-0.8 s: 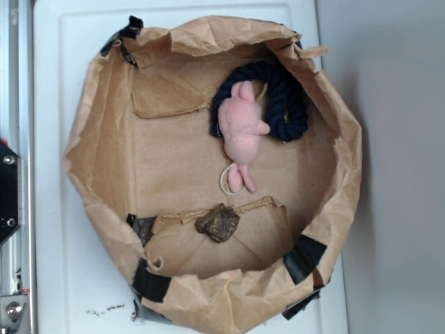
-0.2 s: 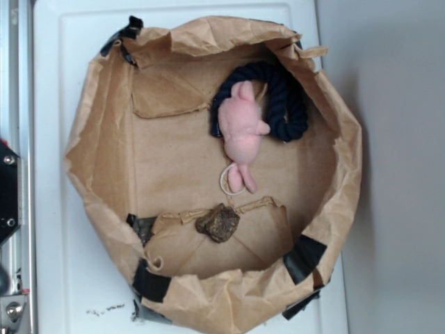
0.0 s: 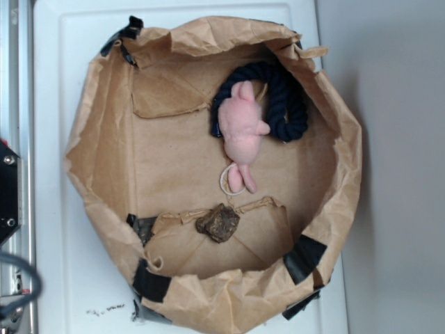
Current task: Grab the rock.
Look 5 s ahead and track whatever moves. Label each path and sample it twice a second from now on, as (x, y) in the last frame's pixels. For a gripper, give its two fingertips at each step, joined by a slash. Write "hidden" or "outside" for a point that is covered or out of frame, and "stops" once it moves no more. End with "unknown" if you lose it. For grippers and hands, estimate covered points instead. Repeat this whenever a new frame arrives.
brown rock: (218, 223) (218, 223) hidden hidden hidden hidden hidden hidden hidden hidden (247, 230)
black robot gripper: outside (97, 132)/(94, 254) (146, 132)/(143, 254) (196, 130)/(194, 245) (225, 132)/(224, 229) (213, 158)/(217, 238) (209, 185)/(220, 258) (234, 207)/(245, 274) (259, 205)/(270, 271) (269, 183)/(276, 256) (256, 180)/(259, 256)

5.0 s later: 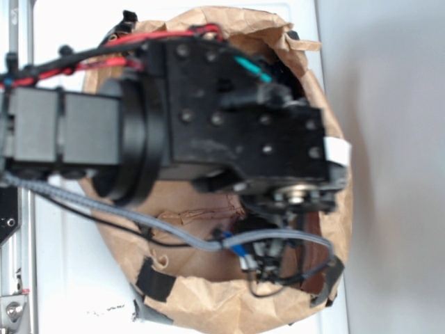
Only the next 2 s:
black robot gripper: (256, 180)/(259, 256) (238, 186)/(238, 257) (247, 206)/(254, 262) (251, 217)/(259, 259) (251, 180)/(258, 215)

